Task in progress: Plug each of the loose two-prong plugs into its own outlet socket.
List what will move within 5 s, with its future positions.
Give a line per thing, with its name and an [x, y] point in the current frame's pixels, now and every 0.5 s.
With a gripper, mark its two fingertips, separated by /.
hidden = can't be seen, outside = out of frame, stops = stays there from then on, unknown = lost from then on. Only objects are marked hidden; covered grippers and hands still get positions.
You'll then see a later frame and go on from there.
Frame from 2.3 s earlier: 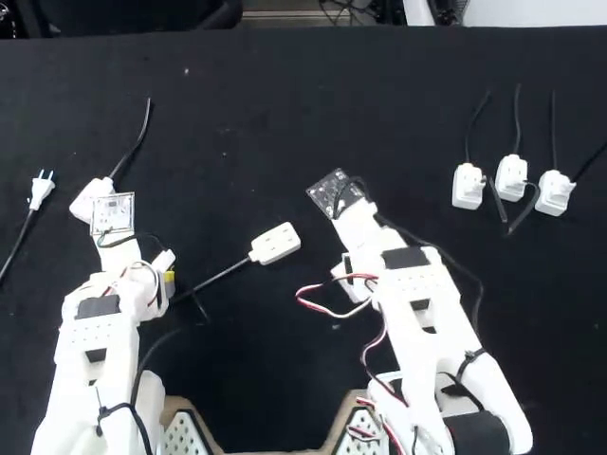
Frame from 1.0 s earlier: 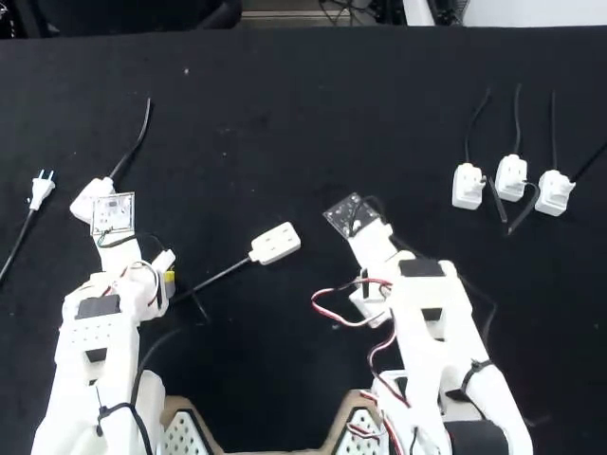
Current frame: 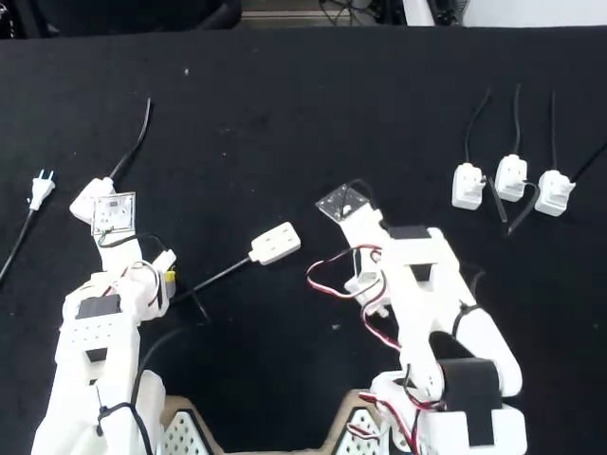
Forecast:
white two-prong plug with black cord: hidden hidden hidden [256, 245] [246, 240] hidden hidden hidden hidden hidden [243, 256]
left gripper: [164, 282]/[131, 288] [164, 265]/[126, 271] [163, 248]/[121, 254] [213, 189]/[167, 196] [234, 194]/[191, 205] [253, 210]/[211, 213] [247, 210]/[205, 213] [243, 208]/[201, 211] [249, 210]/[206, 212] stops
right gripper: [389, 301]/[375, 309] [349, 282]/[335, 291] [308, 263]/[296, 274] [271, 245]/[259, 257] [254, 238]/[241, 250] [251, 249]/[239, 261] [250, 250]/[238, 262] stops

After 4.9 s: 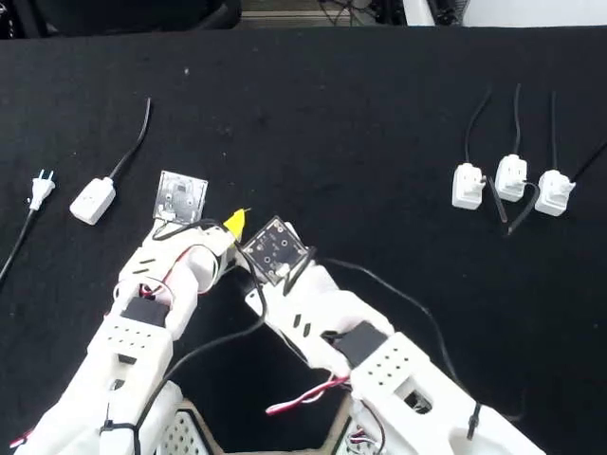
white two-prong plug with black cord: [243, 256] [245, 258] [247, 258] [252, 259] [257, 259] [262, 260] [262, 260] [262, 259] [263, 258] [265, 258] [287, 246]
left gripper: [248, 209]/[206, 216] [246, 208]/[204, 216] [247, 207]/[205, 215] [251, 213]/[209, 221] [255, 219]/[213, 226] [259, 224]/[217, 231] [260, 225]/[218, 231] [259, 224]/[216, 231] [258, 223]/[214, 230] [258, 223]/[213, 230] [225, 210]/[181, 221]
right gripper: [250, 253]/[238, 265] [252, 255]/[239, 267] [252, 255]/[240, 267] [257, 256]/[245, 268] [262, 256]/[249, 269] [267, 257]/[253, 269] [267, 257]/[253, 269] [267, 256]/[254, 269] [268, 255]/[255, 268] [269, 254]/[256, 266] [293, 242]/[279, 251]

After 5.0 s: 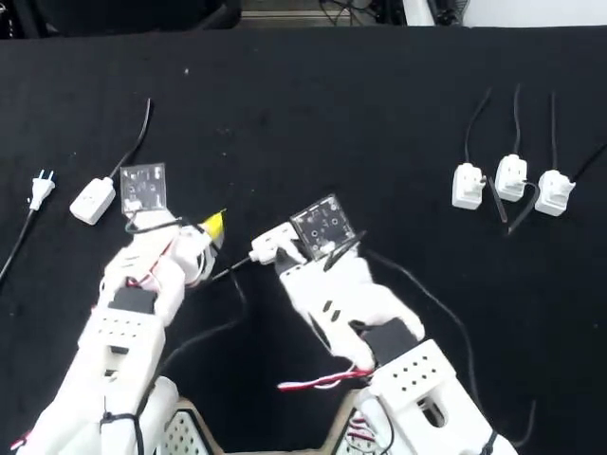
white outlet socket with black cord: [275, 244] [275, 244] [275, 243] [275, 244] [275, 244] [275, 244] [275, 244] [275, 244] [275, 244] [286, 247] [305, 253]
white two-prong plug with black cord: [287, 246] [302, 234] [297, 238] [292, 246] [298, 241] [295, 230] hidden hidden hidden hidden hidden
left gripper: [225, 210]/[181, 221] [193, 220]/[152, 229] [190, 241]/[148, 256] [177, 264]/[133, 282] [177, 265]/[136, 281] [178, 273]/[138, 285] [179, 266]/[139, 278] [180, 260]/[140, 271] [228, 253]/[193, 256] [258, 258]/[229, 255] [278, 264]/[254, 258]
right gripper: [293, 242]/[279, 251] [307, 232]/[293, 242] [304, 235]/[290, 245] [300, 244]/[285, 253] [305, 237]/[290, 246] [303, 226]/[288, 234] [314, 231]/[299, 239] [324, 236]/[309, 244] [402, 265]/[387, 269] [432, 280]/[415, 282] [432, 287]/[415, 290]

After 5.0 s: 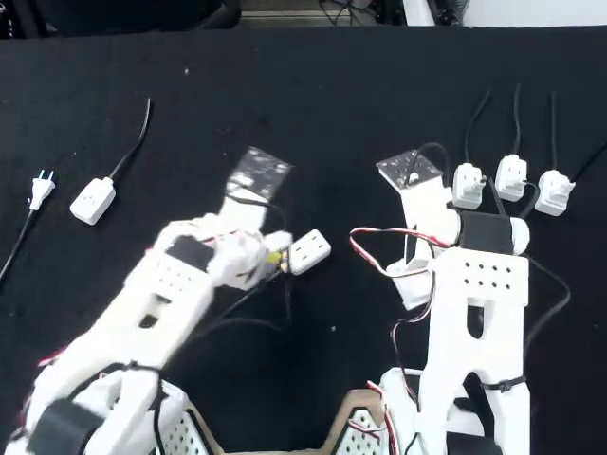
left gripper: [278, 264]/[254, 258] [190, 290]/[152, 296] [192, 298]/[152, 303] stops
right gripper: [432, 287]/[415, 290] [389, 263]/[374, 267] [361, 241]/[346, 247] [334, 233]/[319, 241] [334, 233]/[319, 241] [331, 228]/[316, 237] [329, 227]/[314, 235] [334, 227]/[318, 236] [341, 228]/[326, 238] [336, 229]/[320, 238] [330, 228]/[315, 236]

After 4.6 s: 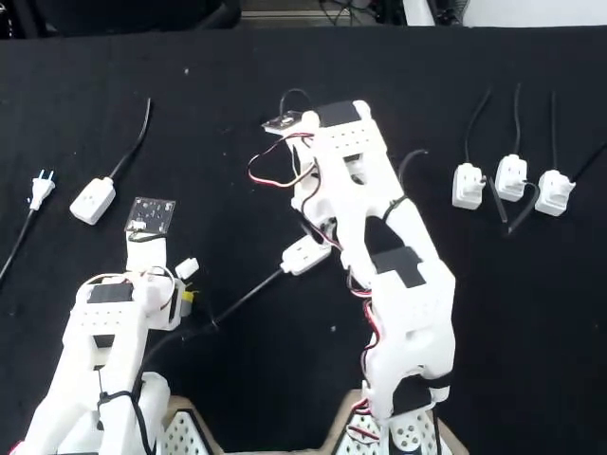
white two-prong plug with black cord: [327, 234] [322, 232] [322, 233] [322, 234] [319, 238] [316, 242] [313, 244] [311, 245] [308, 246] stops
right gripper: [334, 229]/[319, 238] [329, 227]/[314, 236] [329, 228]/[314, 237] [328, 229]/[313, 238] [326, 233]/[311, 241] [323, 237]/[308, 245] [320, 240]/[305, 247] [318, 241]/[303, 249] [315, 242]/[300, 250] [312, 240]/[297, 247] [319, 232]/[297, 243]

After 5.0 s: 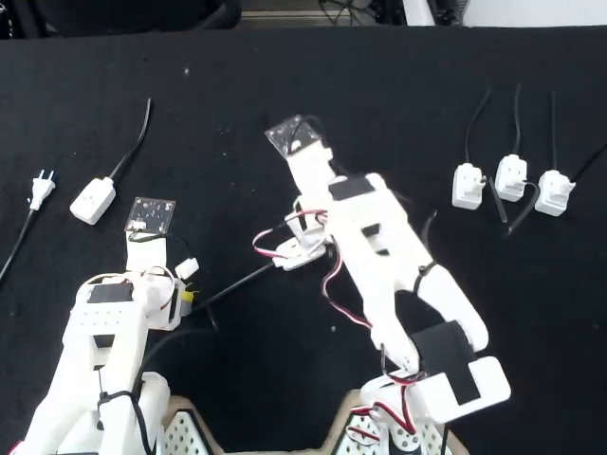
white outlet socket with black cord: [298, 250] [298, 250] [298, 250] [298, 250] [298, 251] [299, 253] [325, 243] [404, 202] [435, 182] [422, 179] [425, 182]
right gripper: [319, 232]/[297, 243] [319, 220]/[289, 235] [317, 228]/[294, 250] [314, 237]/[298, 265] [306, 240]/[303, 272] [302, 240]/[305, 268] [328, 231]/[326, 256] [415, 195]/[394, 210] [449, 180]/[422, 187] [438, 173]/[409, 178] [455, 149]/[421, 149]

